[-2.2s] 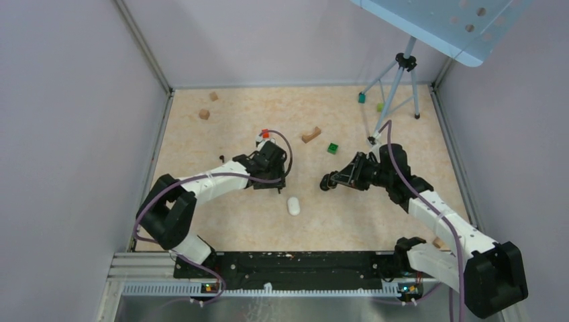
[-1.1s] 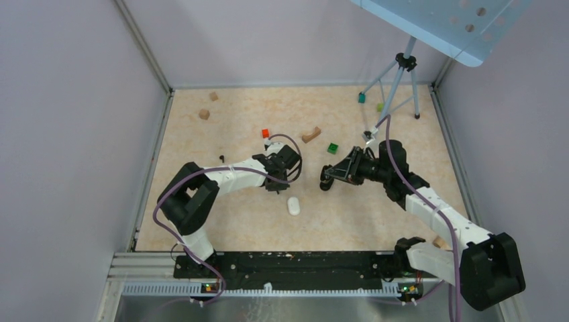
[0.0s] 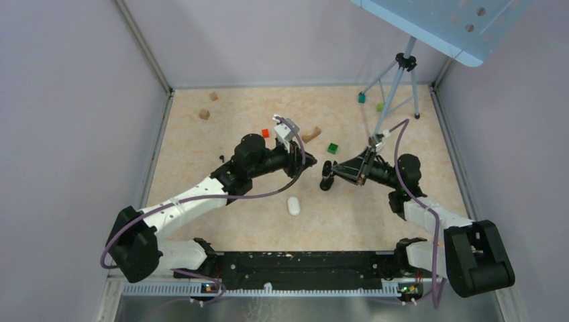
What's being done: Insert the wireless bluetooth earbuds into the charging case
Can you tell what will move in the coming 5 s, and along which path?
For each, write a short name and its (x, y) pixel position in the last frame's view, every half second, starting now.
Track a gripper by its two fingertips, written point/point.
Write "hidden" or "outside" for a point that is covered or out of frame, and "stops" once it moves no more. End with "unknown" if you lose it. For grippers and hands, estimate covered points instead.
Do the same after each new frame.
first black earbud: (316, 161) (326, 166) hidden hidden hidden hidden hidden hidden hidden hidden hidden
robot's left gripper: (314, 157)/(316, 159) (327, 166)/(328, 169) (334, 177)/(333, 180) (336, 182)/(335, 185) (334, 180)/(333, 183) (333, 178)/(332, 181) (333, 176)/(332, 179) (333, 175)/(332, 178) (331, 174)/(331, 177) (330, 166)/(330, 170) (329, 167)/(328, 170)

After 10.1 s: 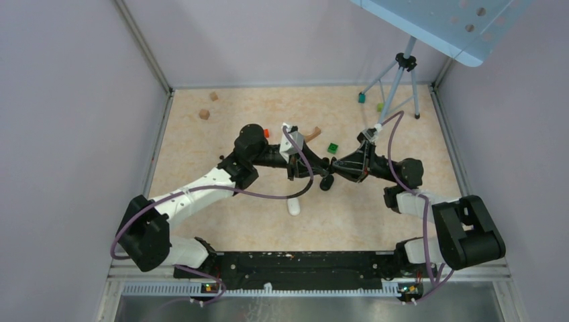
black charging case with gold rim: (328, 165) (328, 165) (328, 165) (327, 169) (325, 171) (322, 170) (318, 167) (316, 164) (315, 164) (314, 161) (313, 159)
robot's left gripper: (329, 166)/(328, 170) (326, 165)/(326, 168) (324, 163)/(325, 166) (324, 166)/(324, 169) (322, 169)/(322, 172) (321, 167)/(321, 170) (319, 165)/(320, 168) (319, 163)/(320, 165) (320, 164)/(321, 166) (320, 159)/(320, 161) (317, 159)/(318, 162)
robot's right gripper: (331, 164)/(330, 166) (331, 164)/(329, 167) (331, 165)/(329, 167) (331, 169)/(329, 171) (328, 172)/(327, 173) (325, 170)/(324, 171) (322, 168)/(321, 169) (317, 161)/(317, 163) (317, 161)/(316, 163) (316, 156)/(315, 158) (315, 157)/(313, 160)

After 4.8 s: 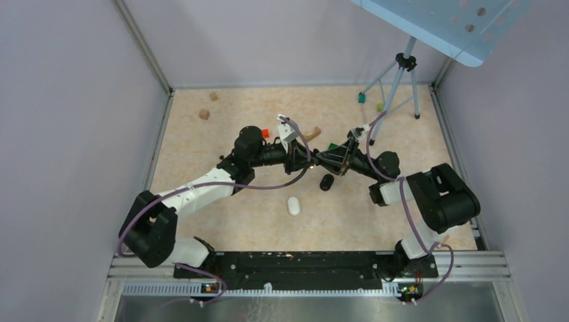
robot's left gripper: (318, 158)/(319, 160) (318, 161)/(319, 163) (318, 163)/(318, 166) (316, 163)/(318, 172) (313, 160)/(317, 174) (305, 148)/(313, 167) (298, 135)/(310, 143) (301, 149)/(318, 156) (304, 154)/(319, 159) (296, 148)/(314, 153) (297, 156)/(308, 156)

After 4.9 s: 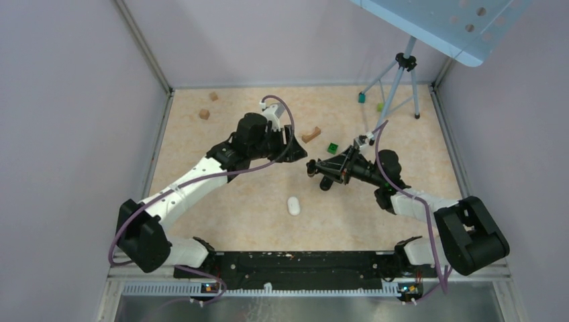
black charging case with gold rim: (313, 167) (313, 166) (313, 166) (313, 166) (316, 166) (318, 167) (319, 174) (320, 180) (315, 174) (309, 167) (309, 166)
robot's left gripper: (295, 154)/(307, 154) (304, 166)/(312, 166) (306, 166)/(311, 166) (309, 163)/(311, 163) (308, 156)/(309, 156) (301, 146)/(302, 146) (256, 165)/(257, 165) (238, 170)/(261, 170) (290, 161)/(302, 163) (299, 164)/(304, 165) (302, 165)/(306, 164)
robot's right gripper: (316, 165)/(316, 167) (315, 164)/(316, 166) (315, 164)/(316, 166) (315, 164)/(316, 166) (315, 164)/(316, 166) (321, 165)/(321, 167) (320, 174)/(320, 176) (321, 179)/(322, 180) (318, 162)/(317, 163) (312, 164)/(311, 166) (312, 164)/(311, 166)

